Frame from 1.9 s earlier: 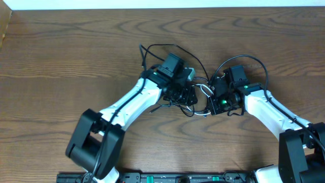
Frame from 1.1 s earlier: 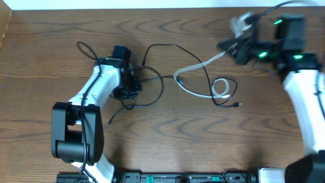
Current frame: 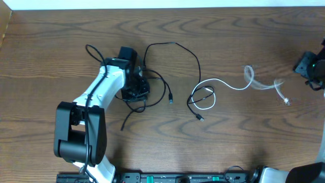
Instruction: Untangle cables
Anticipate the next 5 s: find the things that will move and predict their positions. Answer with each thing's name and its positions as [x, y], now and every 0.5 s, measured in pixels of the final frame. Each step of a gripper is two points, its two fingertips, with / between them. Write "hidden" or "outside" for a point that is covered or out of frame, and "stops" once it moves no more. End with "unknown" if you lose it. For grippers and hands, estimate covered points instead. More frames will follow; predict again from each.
white cable: [236, 90] [223, 95] [223, 95] [223, 95] [233, 75] [242, 55] [251, 35] [265, 18] [258, 34] [286, 41] [312, 94]
thin black cable: [185, 77] [185, 77] [185, 77] [185, 77] [188, 74] [191, 70] [194, 66] [204, 60] stops
robot's right gripper: [299, 64]/[314, 72] [257, 62]/[273, 67] [241, 88]/[256, 92] [236, 93]/[249, 97] [224, 72]/[224, 72] [242, 4]/[242, 4] outside outside outside outside outside

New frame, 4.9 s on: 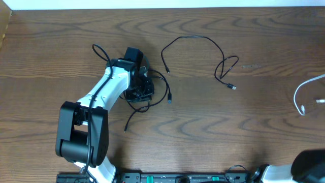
thin black cable: [206, 58] [206, 58] [206, 58] [206, 58] [204, 58] [207, 55] [262, 54] [301, 58] [305, 65] [307, 71] [307, 71]
thick black cable: [148, 96] [148, 96] [148, 96] [148, 96] [148, 96] [148, 96] [148, 96] [148, 96] [148, 96] [161, 93] [176, 90]
robot's left gripper: [150, 99]/[151, 98] [150, 99]/[151, 99] [150, 99]/[151, 99] [150, 99]/[151, 99] [150, 99]/[151, 99] [150, 99]/[151, 99] [150, 99]/[151, 99] [150, 100]/[150, 100] [150, 100]/[150, 100] [174, 89]/[175, 89] [172, 97]/[173, 97]
robot's right gripper: outside outside [313, 53]/[324, 61] [252, 63]/[269, 69] [223, 64]/[228, 65] [228, 23]/[228, 23] outside outside outside [281, 43]/[302, 51] [232, 65]/[252, 67]

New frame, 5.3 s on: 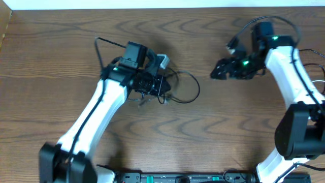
thick black cable: [174, 89] [184, 85] [189, 81] [187, 77] [183, 72] [183, 79] [182, 81] [192, 76] [247, 61] [285, 58] [295, 71]
robot's left gripper: [170, 87]/[171, 87] [185, 77]/[186, 77] [196, 64]/[197, 64] [198, 58]/[199, 58] [200, 55]/[200, 55] [198, 62]/[199, 63] [156, 70]/[157, 70] [143, 76]/[153, 76] [142, 81]/[152, 81] [139, 81]/[149, 81] [138, 82]/[148, 81]
robot's right gripper: [209, 77]/[226, 77] [188, 88]/[204, 84] [188, 87]/[204, 82] [187, 84]/[202, 78] [178, 86]/[187, 81] [186, 88]/[186, 88] [213, 88]/[213, 88] [232, 62]/[232, 62] [305, 19]/[305, 19] outside outside

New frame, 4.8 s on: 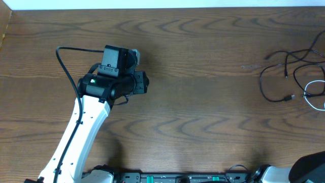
thick black cable: [290, 66] [300, 78] [302, 79] stops
robot's left gripper: [138, 81]/[148, 81] [138, 82]/[148, 82] [139, 79]/[149, 79] [126, 89]/[141, 88] [106, 107]/[123, 103] [105, 114]/[122, 110] [94, 118]/[120, 112] stops
robot's right gripper: outside outside [285, 51]/[302, 64] [234, 63]/[257, 65] [227, 85]/[251, 88] [225, 95]/[248, 98] [239, 94]/[266, 98] [239, 96]/[266, 101] [239, 96]/[266, 101] [245, 93]/[274, 97] [256, 96]/[285, 100]

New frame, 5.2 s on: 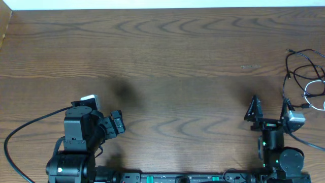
robot's left gripper: [94, 118]/[120, 112] [94, 118]/[120, 112] [94, 118]/[120, 112] [94, 118]/[120, 112] [94, 118]/[120, 112] [94, 118]/[120, 112] [93, 111]/[120, 109] [96, 103]/[122, 103] stops
robot's right gripper: [255, 95]/[284, 98] [248, 99]/[277, 101] [245, 102]/[275, 102] stops

